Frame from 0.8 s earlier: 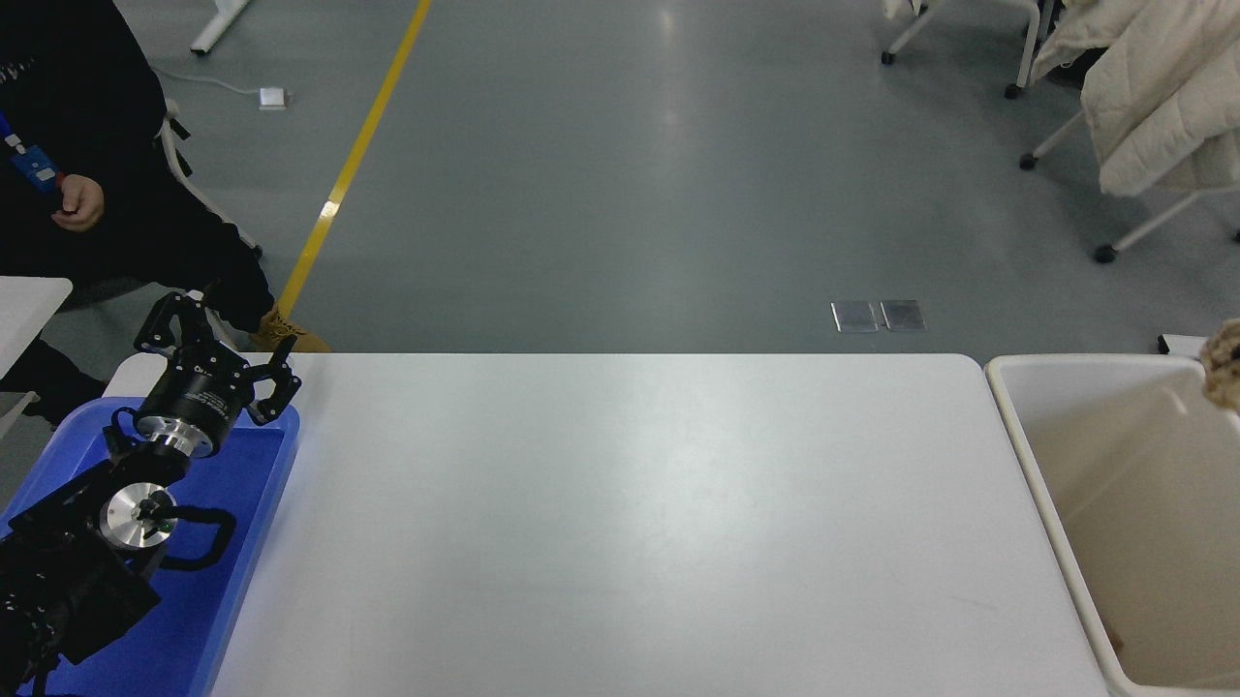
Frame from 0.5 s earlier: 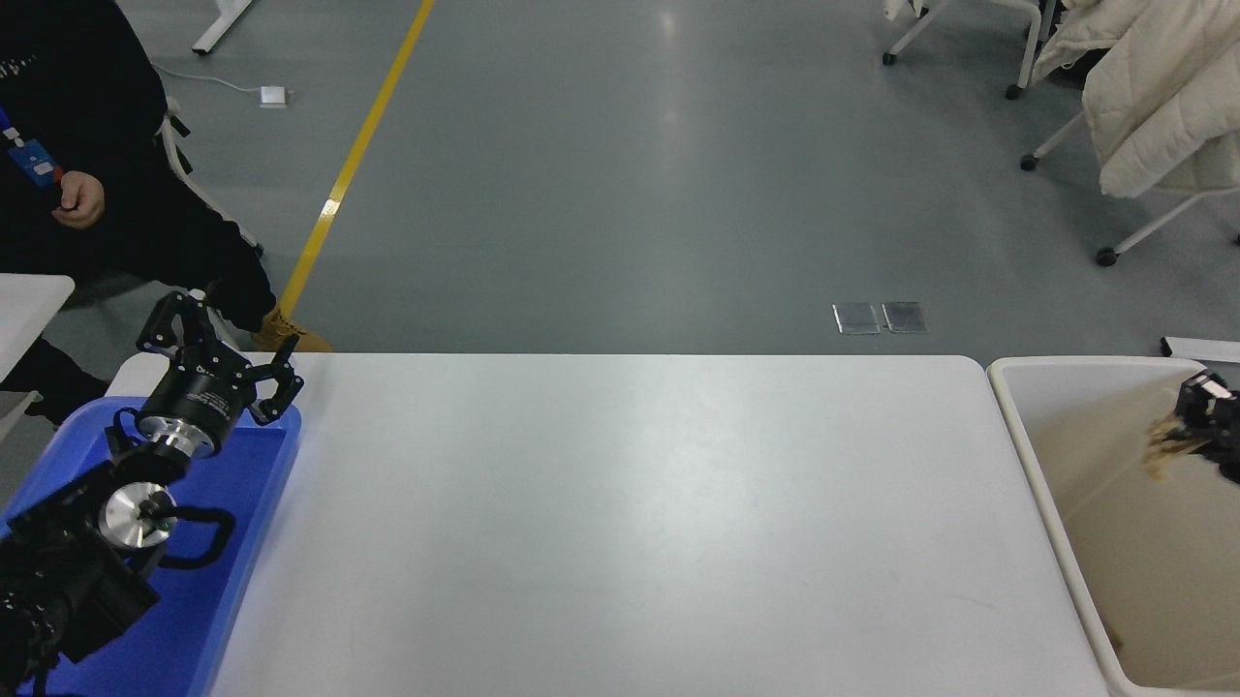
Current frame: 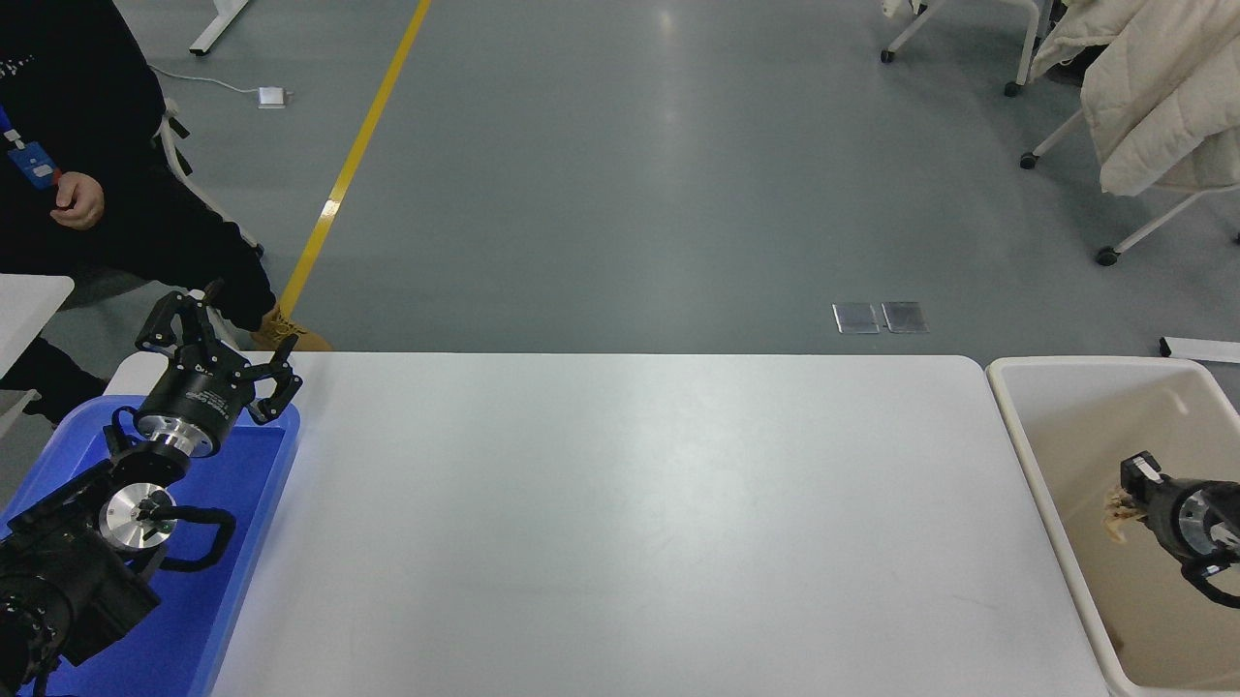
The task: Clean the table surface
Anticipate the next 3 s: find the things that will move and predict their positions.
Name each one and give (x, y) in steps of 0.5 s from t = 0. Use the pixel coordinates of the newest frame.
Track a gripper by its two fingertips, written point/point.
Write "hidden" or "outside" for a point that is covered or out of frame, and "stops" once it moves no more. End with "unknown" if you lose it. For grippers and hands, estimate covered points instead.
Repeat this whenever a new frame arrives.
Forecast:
robot's right gripper: (1139, 496)/(1139, 496) (1117, 469)/(1156, 541) (1189, 455)/(1217, 532) (1167, 336)/(1146, 407) (987, 283)/(936, 344) (890, 282)/(827, 333) (872, 278)/(816, 330)

